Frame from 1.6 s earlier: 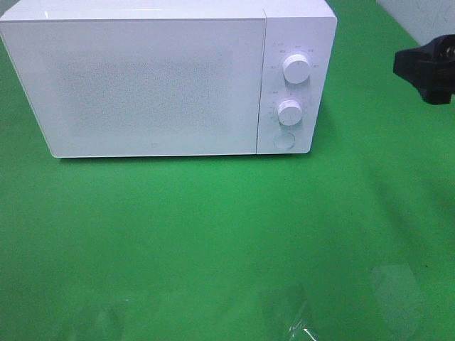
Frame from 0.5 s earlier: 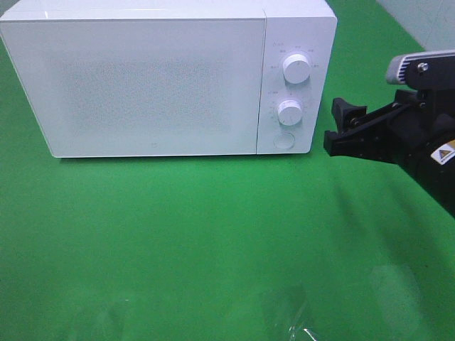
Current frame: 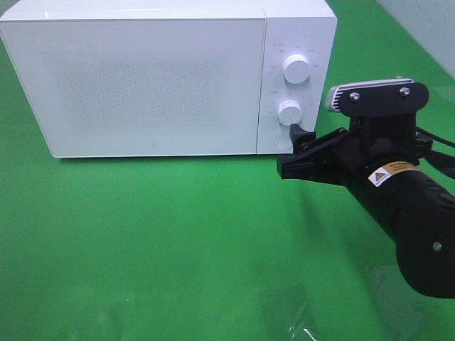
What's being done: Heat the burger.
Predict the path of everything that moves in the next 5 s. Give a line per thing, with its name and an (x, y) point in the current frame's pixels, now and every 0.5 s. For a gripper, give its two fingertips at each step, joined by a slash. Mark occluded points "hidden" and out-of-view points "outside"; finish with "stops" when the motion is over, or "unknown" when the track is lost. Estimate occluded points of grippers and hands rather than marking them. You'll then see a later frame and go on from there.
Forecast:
white microwave door: (142, 88) (142, 88) (142, 88) (142, 88) (142, 88) (142, 88) (142, 88) (142, 88) (142, 88) (142, 88) (122, 113)
right gripper: (294, 129)/(299, 129) (284, 135)/(288, 137) (275, 141)/(277, 144) (269, 146)/(270, 150) (276, 145)/(276, 149) (282, 144)/(282, 149) (284, 142)/(284, 146) stops

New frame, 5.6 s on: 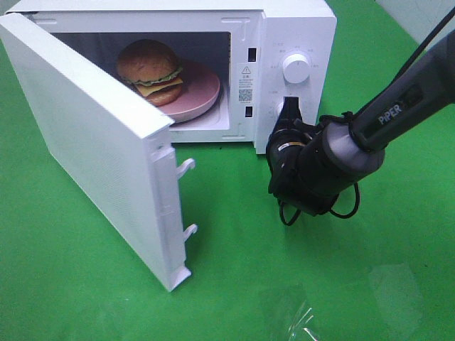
white microwave door: (97, 143) (78, 154) (59, 164) (51, 168) stops
right gripper: (282, 139)/(282, 143) (282, 148)/(283, 153) (282, 158)/(284, 162) (297, 181)/(298, 187) (321, 214)/(321, 221) (345, 246)/(344, 255) (344, 226)/(342, 241) (336, 192)/(334, 215) (311, 161)/(316, 207) (257, 125)/(264, 176) (215, 111)/(221, 158)

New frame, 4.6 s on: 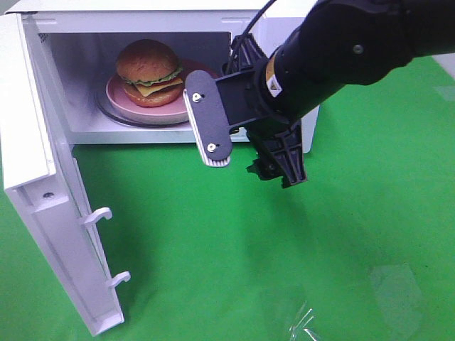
pink plate: (163, 92) (163, 92) (163, 92) (163, 92) (163, 92) (164, 92) (166, 97) (167, 103) (164, 109) (165, 112) (184, 126)
burger with cheese and lettuce: (149, 73) (149, 73) (149, 73) (149, 73) (149, 73) (150, 74) (152, 79) (154, 84) (149, 89) (149, 87) (169, 101)
right gripper: (245, 118)/(252, 169) (207, 109)/(213, 155) (184, 101)/(190, 143) (175, 94)/(179, 132) (175, 95)/(179, 128) (177, 109)/(179, 121) (180, 117)/(182, 125) (184, 124)/(185, 131) (186, 131)/(188, 138) (196, 134)/(198, 141) (223, 147)/(224, 155)

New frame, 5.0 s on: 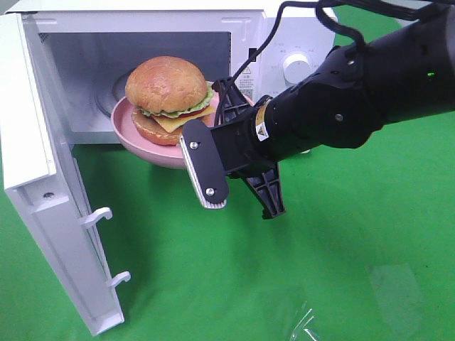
pink plate: (184, 126) (232, 122) (293, 113) (374, 107) (446, 107) (453, 142) (454, 188) (454, 234) (454, 248) stops
burger with cheese and lettuce: (169, 101) (219, 93) (282, 78) (366, 68) (444, 74) hidden hidden hidden hidden hidden (454, 219)
right gripper: (223, 147)/(224, 155) (281, 144)/(283, 153) (353, 136)/(354, 145) (432, 130)/(432, 139) outside outside outside (438, 239)/(434, 246) (432, 248)/(426, 258) (432, 236)/(418, 258) (416, 210)/(399, 234)

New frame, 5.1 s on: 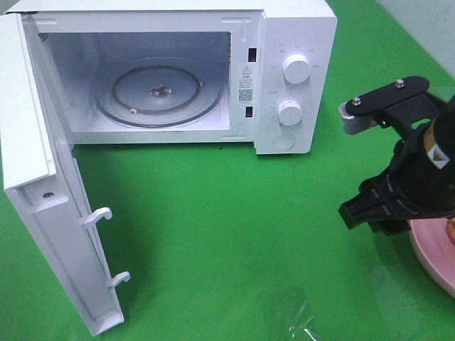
right gripper: (412, 205)/(395, 229) (454, 206)/(437, 229) outside outside outside outside outside outside outside outside outside

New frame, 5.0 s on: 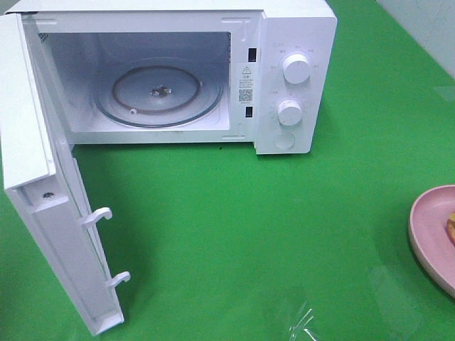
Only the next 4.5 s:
white microwave door: (51, 168) (51, 168) (51, 168) (51, 168) (58, 163) (90, 138) (122, 113) (141, 97) (141, 93) (142, 90)
left gripper: outside outside outside outside outside outside outside (168, 84)/(172, 88) (186, 80)/(190, 83) (204, 76)/(208, 79)

